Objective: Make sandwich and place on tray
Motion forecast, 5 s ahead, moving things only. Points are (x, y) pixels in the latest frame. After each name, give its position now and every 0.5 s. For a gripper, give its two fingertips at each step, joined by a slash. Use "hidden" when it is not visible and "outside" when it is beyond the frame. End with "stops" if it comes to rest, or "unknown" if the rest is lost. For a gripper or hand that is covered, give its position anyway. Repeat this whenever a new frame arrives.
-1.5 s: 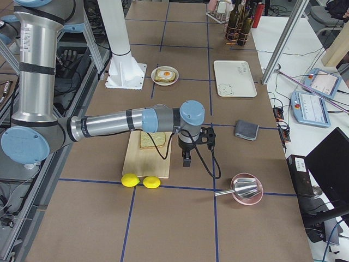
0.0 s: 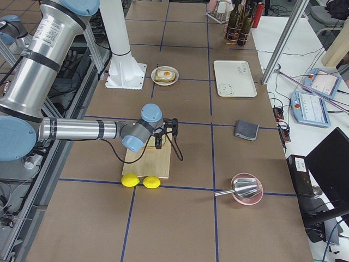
plain bread slice: (153, 140) (153, 140) (153, 140) (154, 136) (156, 128) (159, 120) (166, 89) (166, 75) stops
robot's right gripper: (160, 131)/(160, 146) (155, 137)/(154, 151) (154, 141)/(153, 151) (154, 144)/(154, 146) (155, 142)/(155, 143) (159, 125)/(159, 126) (165, 94)/(165, 95) (164, 76)/(164, 77) stops

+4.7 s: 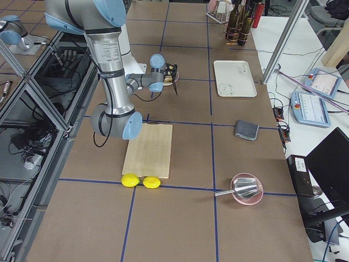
robot's left gripper: outside outside outside outside (191, 15)/(188, 15) (179, 43)/(179, 43) (171, 57)/(172, 59) (168, 63)/(168, 64) (166, 65)/(166, 67) (163, 67)/(163, 68) (163, 68)/(162, 69)
robot's right gripper: (165, 76)/(165, 76) (165, 75)/(165, 76) (165, 75)/(165, 78) (168, 69)/(165, 81) (177, 81)/(173, 94) (185, 90)/(180, 104) (185, 94)/(181, 108) stops

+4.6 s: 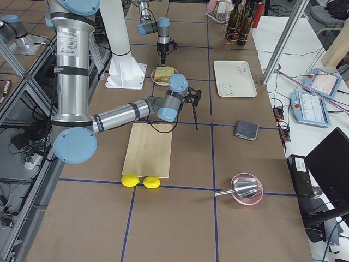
plain bread slice: (165, 73) (163, 74) (162, 75) (174, 73) (199, 74) (222, 76) (227, 76) (233, 76) stops
white plate with egg on toast: (165, 76) (164, 76) (163, 77) (173, 76) (198, 77) (221, 79) (227, 79) (233, 79) stops
robot's left gripper: (163, 67)/(163, 69) (162, 68)/(162, 69) (162, 68)/(162, 69) (166, 67)/(166, 67) (189, 72)/(189, 72) (212, 75)/(213, 75) (220, 75)/(221, 75) (221, 75)/(222, 75) (215, 70)/(220, 70) (203, 56)/(206, 56) (195, 34)/(196, 36)
robot's right gripper: (185, 95)/(180, 109) (184, 96)/(180, 110) (184, 96)/(180, 110) (184, 96)/(179, 110) (183, 97)/(179, 111) (183, 97)/(178, 111) (183, 96)/(178, 111) (183, 97)/(178, 111) (183, 97)/(178, 111) (188, 101)/(182, 116) (195, 122)/(191, 138)

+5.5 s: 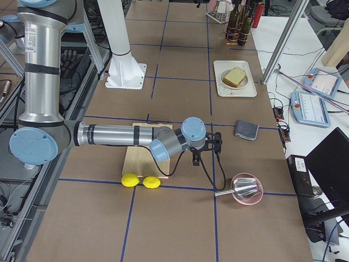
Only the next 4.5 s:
robot's left gripper: (200, 4)/(199, 6) outside outside outside outside outside outside stops
robot's right gripper: (198, 144)/(197, 162) (196, 161)/(197, 181) (193, 163)/(195, 183) (189, 161)/(189, 181) (189, 156)/(190, 174) (191, 151)/(192, 170) (190, 147)/(192, 165) (188, 147)/(190, 165) stops

